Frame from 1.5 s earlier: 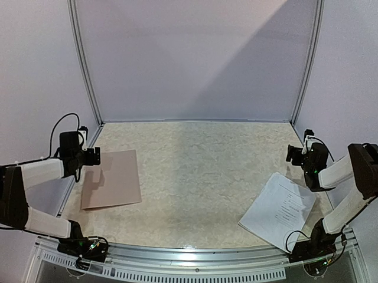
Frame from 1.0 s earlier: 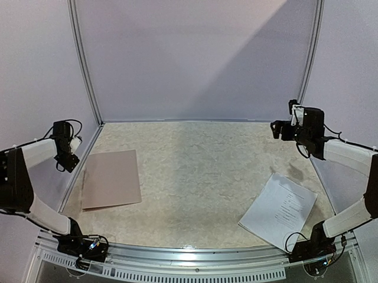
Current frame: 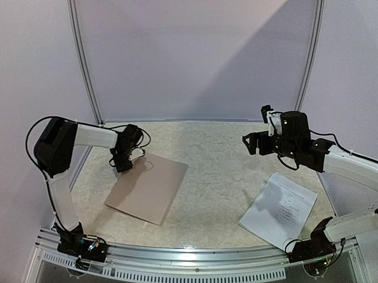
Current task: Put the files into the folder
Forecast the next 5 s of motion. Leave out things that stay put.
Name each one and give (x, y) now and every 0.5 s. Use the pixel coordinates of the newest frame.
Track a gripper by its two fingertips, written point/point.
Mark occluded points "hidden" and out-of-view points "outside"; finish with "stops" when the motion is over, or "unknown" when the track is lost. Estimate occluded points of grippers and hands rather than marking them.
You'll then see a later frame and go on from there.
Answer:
brown folder with metal clip: (148, 187) (160, 185) (172, 182) (183, 179) (184, 179) (184, 179) (184, 178) (186, 169) (188, 162) stops
robot's left gripper: (117, 156)/(121, 169) (112, 181)/(114, 194) (119, 196)/(117, 210) (151, 181)/(150, 194) (134, 178)/(136, 190) (122, 171)/(127, 184) (121, 169)/(127, 183) (122, 170)/(127, 183) (131, 162)/(135, 177) (149, 144)/(153, 162) (160, 160)/(158, 179)
robot's right gripper: (242, 139)/(263, 135) (210, 187)/(225, 184) (194, 194)/(204, 196) (210, 159)/(219, 163) (197, 177)/(213, 169) (173, 213)/(176, 196) (173, 204)/(174, 194) (178, 192)/(179, 185) (182, 178)/(182, 178) (176, 153)/(176, 153) (204, 153)/(210, 149)

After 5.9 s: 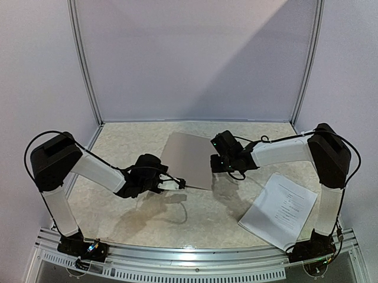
brown folder with metal clip: (188, 160) (188, 158) (188, 158) (189, 159) (189, 158) (190, 156) (208, 152) (229, 150) (218, 162) (215, 166) (215, 166)
robot's left gripper: (167, 167)/(165, 180) (168, 169)/(168, 173) (167, 159)/(167, 159) (167, 161)/(167, 161) (167, 161)/(167, 161) (167, 159)/(168, 164) (167, 156)/(168, 181) (131, 151)/(142, 161) (115, 161)/(129, 163) (116, 150)/(129, 157) (154, 164)/(159, 183)
robot's right gripper: (213, 164)/(221, 163) (211, 167)/(219, 167) (208, 157)/(221, 162) (202, 158)/(213, 167) (204, 155)/(215, 165) (204, 158)/(205, 159) (215, 145)/(215, 145) (209, 137)/(211, 137) (172, 180)/(181, 175) (179, 176)/(197, 169) (253, 145)/(270, 147)

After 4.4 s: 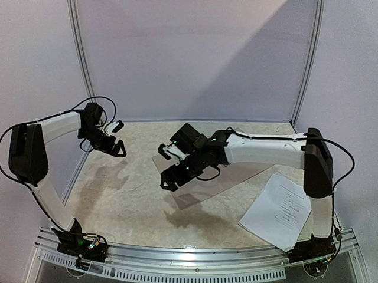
brown folder with metal clip: (215, 166) (215, 166) (214, 166) (205, 165) (197, 165) stops
robot's left gripper: (112, 151)/(126, 155) (155, 163)/(161, 183) (152, 155)/(156, 176) (133, 153)/(139, 173) (120, 152)/(128, 171) stops
robot's right gripper: (163, 185)/(179, 176) (252, 149)/(270, 151) (255, 152)/(270, 151) (246, 160)/(259, 160) (244, 162)/(260, 160) (271, 167)/(288, 166) (274, 175)/(282, 174) (278, 173)/(282, 173) (274, 177)/(282, 177) (272, 178)/(283, 178) (275, 181)/(278, 181)

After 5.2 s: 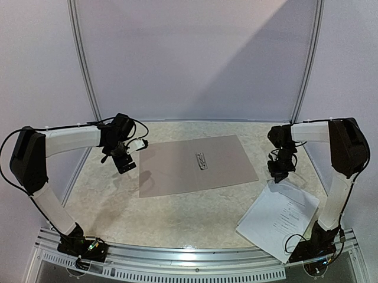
white printed form sheet: (279, 217) (256, 204) (249, 208) (243, 203) (241, 200) (236, 197) (232, 191) (232, 191) (233, 191) (236, 190) (251, 182)
white sheet with short text: (278, 216) (256, 205) (249, 208) (243, 203) (241, 200) (236, 197) (232, 192) (232, 192) (233, 192) (234, 191) (240, 182)
stack of densely printed sheets: (278, 215) (278, 214) (278, 214) (278, 214) (278, 214) (278, 214) (278, 213) (274, 208) stops
robot's left gripper: (120, 149)/(129, 169) (120, 150)/(129, 169) (178, 129)/(184, 148) (221, 149)/(227, 165) (228, 170)/(232, 178) (228, 175)/(228, 175) (223, 170)/(223, 170) (224, 170)/(224, 170) (224, 169)/(224, 169) (224, 170)/(224, 170) (223, 166)/(230, 171)
robot's right gripper: (275, 182)/(276, 182) (254, 164)/(254, 164) (250, 165)/(250, 165) (252, 158)/(252, 158) (252, 155)/(252, 155) (265, 161)/(279, 163) (262, 186)/(276, 194) (256, 182)/(263, 190) (259, 176)/(266, 183) (257, 183)/(258, 185) (276, 162)/(276, 163)

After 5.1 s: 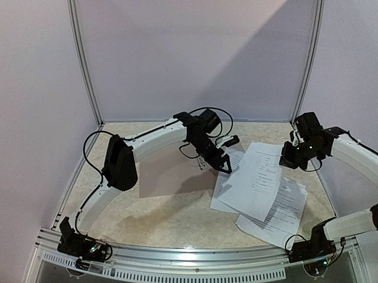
white printed form sheet: (253, 180) (281, 158) (216, 122) (194, 109) (191, 106) (189, 107) (187, 109) (194, 128) (203, 149) (195, 149) (186, 159)
robot's left gripper: (222, 166)/(230, 172) (214, 160)/(222, 168) (160, 107)/(163, 114) (171, 113)/(167, 116) (169, 106)/(169, 106) (167, 104)/(167, 104) (148, 122)/(158, 129) (127, 167)/(141, 172) (129, 173)/(142, 177) (131, 175)/(144, 178) (134, 175)/(146, 176)
robot's right gripper: (280, 163)/(280, 163) (284, 134)/(284, 134) (223, 105)/(223, 105) (218, 89)/(218, 89) (212, 102)/(221, 95) (208, 100)/(210, 100) (202, 103)/(202, 103) (213, 140)/(213, 140) (212, 148)/(212, 148) (204, 146)/(204, 146) (196, 156)/(196, 156)

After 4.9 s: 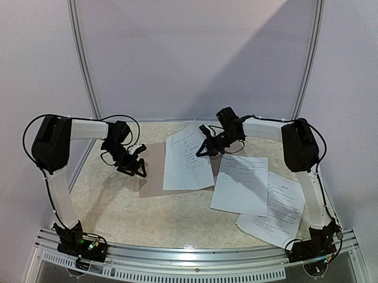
white printed form sheet: (187, 159) (179, 162) (176, 165) (172, 164) (167, 162) (165, 164) (165, 167) stops
robot's right gripper: (197, 155)/(197, 155) (187, 159)/(187, 159) (190, 164)/(191, 165) (185, 160)/(185, 160) (177, 161)/(177, 161) (175, 163)/(175, 163) (175, 170)/(175, 170) (175, 166)/(180, 170) (180, 169)/(182, 171) (178, 168)/(178, 168) (176, 166)/(184, 171)

